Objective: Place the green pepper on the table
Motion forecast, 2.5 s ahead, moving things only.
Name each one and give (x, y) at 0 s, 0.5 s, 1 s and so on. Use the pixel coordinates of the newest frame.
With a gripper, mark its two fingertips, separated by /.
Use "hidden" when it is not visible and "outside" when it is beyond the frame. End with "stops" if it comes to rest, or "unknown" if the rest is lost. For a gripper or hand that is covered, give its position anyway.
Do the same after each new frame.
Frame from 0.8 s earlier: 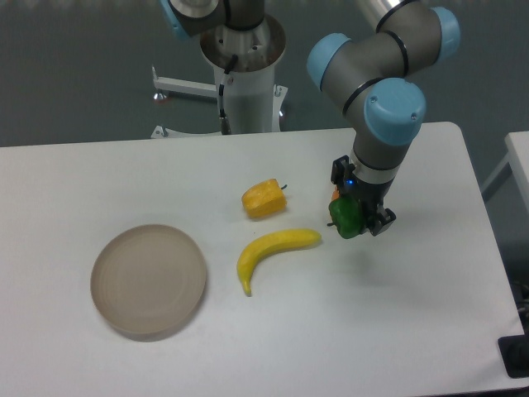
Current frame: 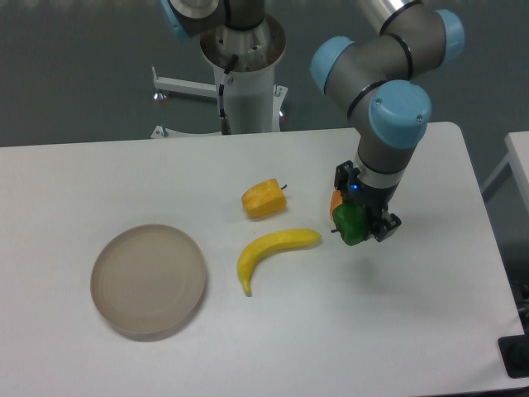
green pepper: (357, 224) (372, 256) (366, 266) (362, 275) stops
black robot gripper: (353, 213)/(370, 237) (368, 246)/(386, 269) (360, 254)/(379, 282) (350, 255)/(370, 286) (335, 228)/(355, 260) (326, 208)/(344, 240)

